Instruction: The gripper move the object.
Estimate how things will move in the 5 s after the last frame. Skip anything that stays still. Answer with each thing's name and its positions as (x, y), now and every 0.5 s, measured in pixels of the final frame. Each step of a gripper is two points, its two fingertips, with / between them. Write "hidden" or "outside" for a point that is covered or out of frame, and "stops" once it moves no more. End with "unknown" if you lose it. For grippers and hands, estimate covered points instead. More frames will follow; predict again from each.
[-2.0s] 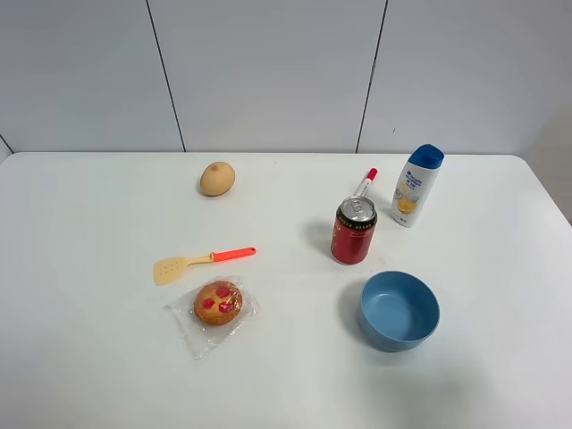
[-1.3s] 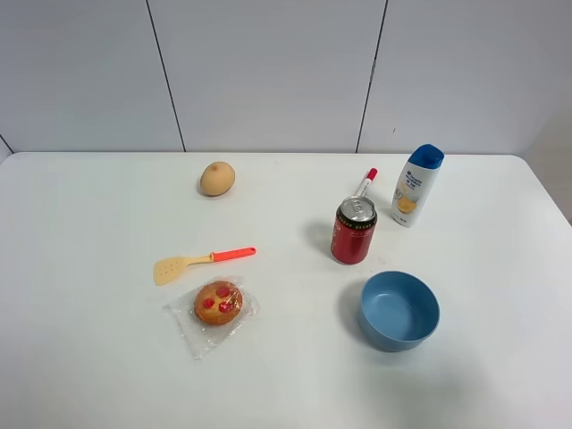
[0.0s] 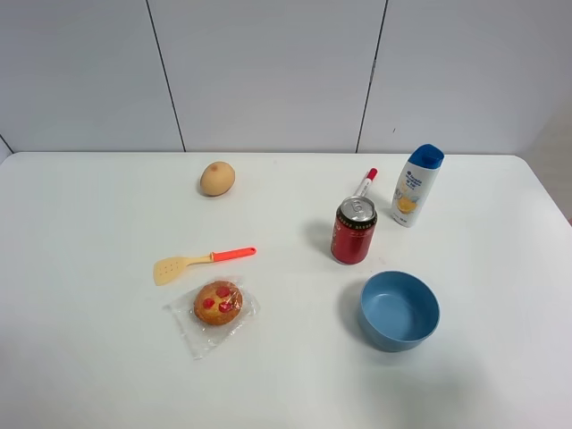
black robot gripper: outside (17, 257)/(21, 239) (70, 217)/(75, 200) (155, 243)/(163, 228) (200, 277)/(212, 264) (218, 296)/(232, 283) (224, 304)/(242, 290) (222, 319)/(243, 304) (216, 327)/(241, 308) stops

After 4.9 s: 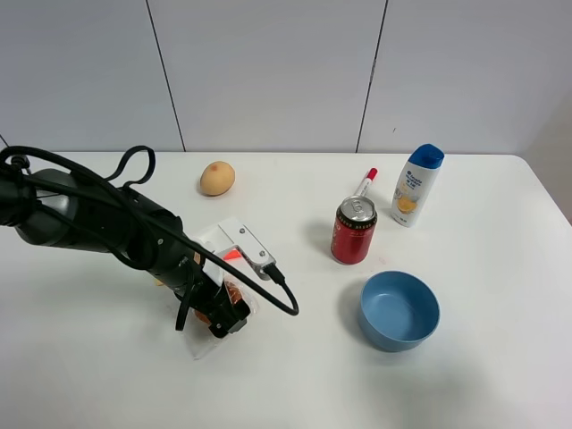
plastic-wrapped pastry with red toppings: (218, 302) (218, 302) (218, 302) (219, 303) (220, 302) (220, 285) (228, 254) (267, 218) (345, 230) (378, 254) (390, 274)
black robot gripper: (214, 327)/(240, 305) (212, 328)/(240, 304) (213, 326)/(240, 302) (214, 325)/(240, 300) (213, 319)/(237, 294) (210, 304)/(234, 278) (214, 274)/(240, 246) (250, 238)/(282, 208) (332, 247)/(370, 222) (368, 267)/(405, 249) (381, 286)/(416, 270)

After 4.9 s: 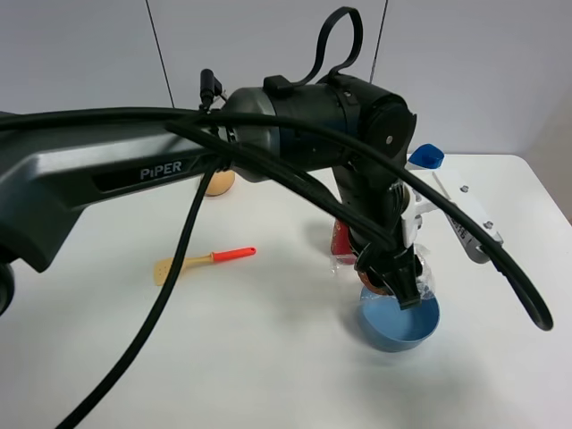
plastic-wrapped pastry with red toppings: (389, 271) (395, 282) (401, 293) (401, 297) stops
black robot gripper: (379, 283)/(415, 267) (386, 295)/(419, 280) (391, 306)/(423, 291) (391, 313)/(425, 299) (396, 327)/(434, 311) (405, 291)/(443, 277) (364, 224)/(395, 213) (242, 124)/(259, 117) (107, 77)/(120, 70) outside outside

